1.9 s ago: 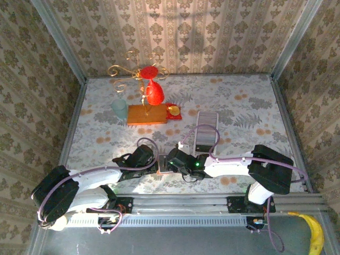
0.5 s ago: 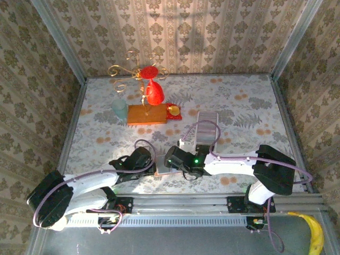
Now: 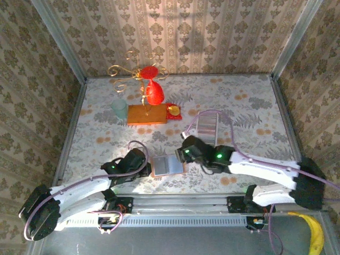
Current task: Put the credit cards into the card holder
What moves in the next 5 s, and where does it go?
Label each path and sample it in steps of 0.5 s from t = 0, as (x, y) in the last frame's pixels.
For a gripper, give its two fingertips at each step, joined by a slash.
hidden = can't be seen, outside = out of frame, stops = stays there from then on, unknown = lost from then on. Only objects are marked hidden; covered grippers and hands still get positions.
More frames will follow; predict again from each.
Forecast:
black credit card: hidden hidden hidden hidden hidden hidden hidden (197, 135) (185, 151) (197, 145) hidden
robot's left gripper: (146, 168)/(150, 167) (146, 165)/(152, 164) (148, 164)/(154, 164) (149, 164)/(155, 163) (150, 164)/(154, 163) (150, 164)/(154, 164) (150, 164)/(154, 164) (148, 165)/(155, 164) (148, 167)/(158, 166) stops
robot's right gripper: (179, 150)/(191, 146) (204, 149)/(209, 134) (205, 148)/(206, 133) (204, 150)/(205, 137) (205, 147)/(205, 141) (205, 145)/(205, 142) (206, 145)/(206, 145) (199, 134)/(200, 134) (186, 151)/(186, 151) (194, 144)/(194, 144) (205, 149)/(205, 148)

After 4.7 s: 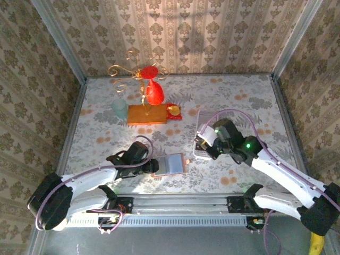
robot's right gripper: (203, 144)/(204, 144) (204, 149)/(205, 149) (204, 146)/(204, 146) (206, 144)/(206, 141) (206, 146)/(208, 134) (206, 149)/(207, 134) (206, 146)/(206, 136) (205, 145)/(205, 140) (205, 143)/(205, 140) (203, 149)/(204, 133) (203, 145)/(203, 135)

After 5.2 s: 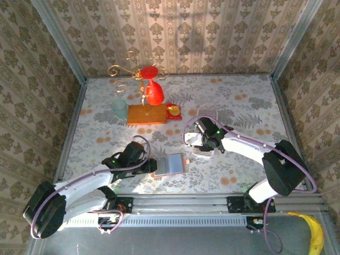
black credit card: hidden hidden hidden hidden hidden (192, 149) (186, 153) (179, 159) (175, 161) (171, 161) (170, 160)
robot's right gripper: (203, 144)/(203, 137) (203, 143)/(203, 138) (204, 142)/(204, 140) (204, 142)/(204, 141) (200, 143)/(200, 143) (194, 148)/(194, 148) (189, 153)/(189, 153) (179, 160)/(179, 160) (171, 161)/(172, 161) stops

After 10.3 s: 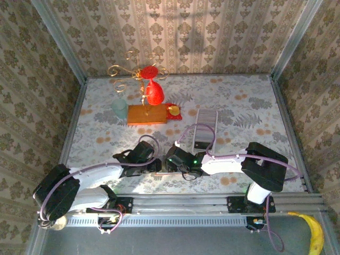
robot's right gripper: (168, 164)/(175, 164) (172, 164)/(173, 164) (170, 164)/(171, 164) (178, 159)/(181, 160) (185, 159)/(189, 160) (179, 165)/(186, 166) (178, 167)/(186, 167) (173, 167)/(181, 167) (164, 164)/(172, 165) (175, 165)/(183, 166) (172, 166)/(182, 166)

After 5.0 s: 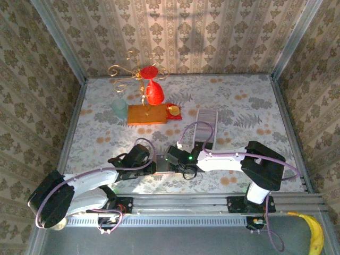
robot's left gripper: (152, 168)/(155, 167) (153, 167)/(156, 167) (153, 168)/(156, 167) (154, 167)/(156, 167) (147, 169)/(151, 168) (144, 168)/(150, 167) (149, 162)/(159, 161) (150, 163)/(160, 162) stops
robot's right gripper: (172, 166)/(182, 166) (167, 165)/(176, 166) (168, 164)/(177, 164) (166, 163)/(175, 163) (156, 163)/(164, 164) (166, 146)/(174, 146) (202, 146)/(208, 129) (207, 147)/(207, 134) (203, 144)/(203, 134) (203, 143)/(203, 138) (204, 141)/(204, 139)

